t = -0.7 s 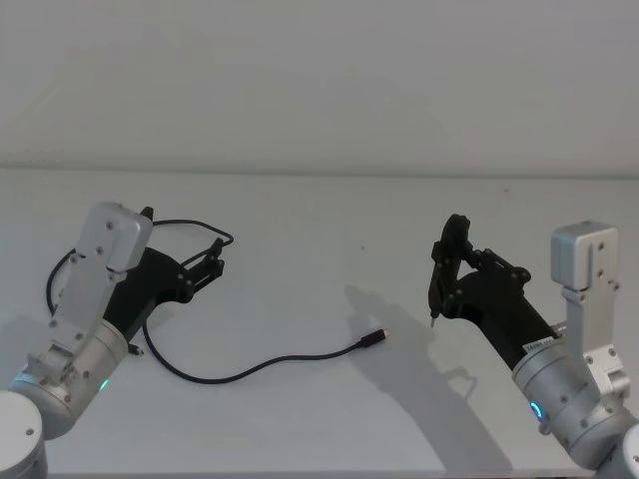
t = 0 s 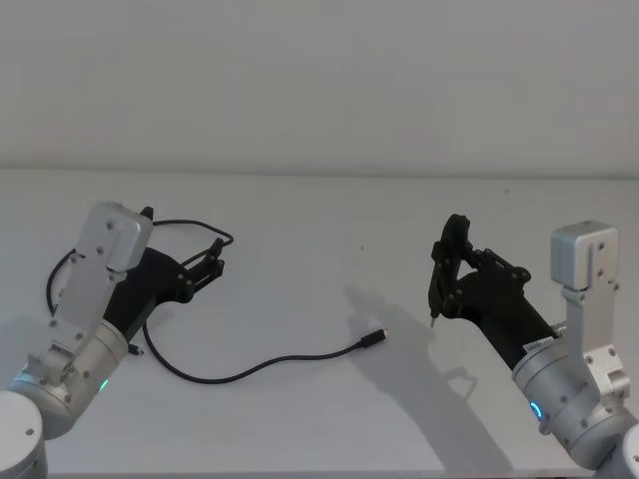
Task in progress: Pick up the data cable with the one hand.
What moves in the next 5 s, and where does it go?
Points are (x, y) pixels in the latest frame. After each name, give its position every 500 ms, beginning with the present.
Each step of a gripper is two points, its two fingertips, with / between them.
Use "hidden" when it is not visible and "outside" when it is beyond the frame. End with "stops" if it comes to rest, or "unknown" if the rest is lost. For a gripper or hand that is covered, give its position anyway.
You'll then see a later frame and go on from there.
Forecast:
robot's left gripper: (150, 206)/(216, 238) (151, 206)/(217, 239) (174, 221)/(235, 258) (182, 242)/(232, 290) (189, 265)/(224, 323) (214, 289)/(239, 350) (236, 306)/(259, 365) (255, 309)/(279, 364) (263, 310)/(288, 361) (267, 310)/(294, 360) (272, 315)/(295, 355)

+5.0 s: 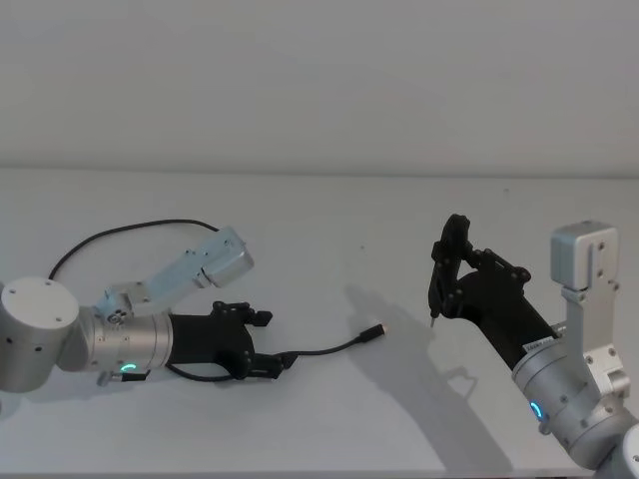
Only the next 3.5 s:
black data cable: (182, 301) (180, 296) (179, 293) (183, 285) (186, 278) (189, 273) stops
black screwdriver: (445, 267) (445, 267) (445, 267) (447, 236) (444, 207) (439, 185) (433, 186) (428, 187)
robot's left gripper: (272, 315)/(295, 355) (279, 326)/(288, 343) (280, 332)/(282, 336) (287, 318)/(288, 322) (292, 304)/(294, 308) (294, 300)/(295, 304) stops
robot's right gripper: (438, 242)/(456, 236) (438, 242)/(456, 236) (438, 242)/(456, 236) (440, 214)/(459, 208) (440, 173)/(459, 168) (434, 162)/(452, 158) (426, 164)/(444, 160) (422, 165)/(440, 161)

